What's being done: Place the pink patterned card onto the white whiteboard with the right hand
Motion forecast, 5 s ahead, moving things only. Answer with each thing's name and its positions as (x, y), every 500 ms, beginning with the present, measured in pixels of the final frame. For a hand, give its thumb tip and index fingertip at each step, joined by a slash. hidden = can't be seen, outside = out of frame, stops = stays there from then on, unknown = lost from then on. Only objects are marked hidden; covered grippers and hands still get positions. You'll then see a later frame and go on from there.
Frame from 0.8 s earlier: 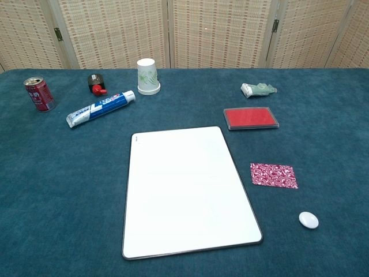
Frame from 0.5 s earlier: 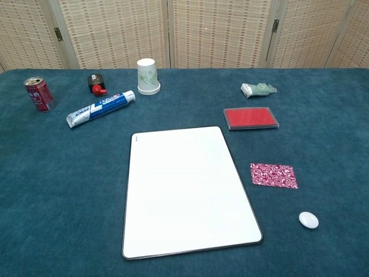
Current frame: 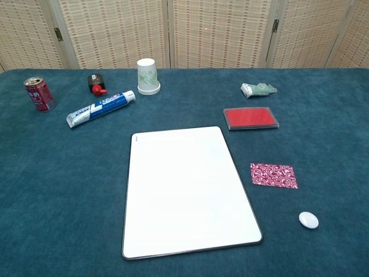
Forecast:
pink patterned card: (273, 175) (273, 175) (273, 175) (273, 175) (273, 175) (274, 176) (274, 177) (275, 178) (262, 172) (221, 169) (192, 174)
right robot hand: outside (368, 149)/(359, 108) (321, 179)/(291, 141) (293, 186)/(267, 153) (288, 192)/(265, 161) (288, 191)/(266, 164) (287, 192)/(266, 167) (288, 191)/(267, 167) (275, 185)/(254, 160) (238, 176)/(216, 144) (240, 175)/(212, 136)

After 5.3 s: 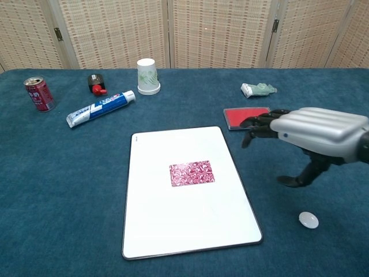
round white magnet: (308, 220) (308, 220) (308, 220) (308, 220) (310, 221) (307, 219) (254, 169) (205, 168) (196, 173) stops
right robot hand: (278, 179)/(244, 147) (356, 211)/(318, 179) (338, 231)/(304, 203) (325, 231)/(300, 211) (318, 231)/(300, 214) (314, 229)/(298, 212) (259, 177)/(246, 164) (210, 174)/(198, 162) (202, 174)/(183, 157) (295, 133)/(270, 102) (351, 109)/(322, 69)

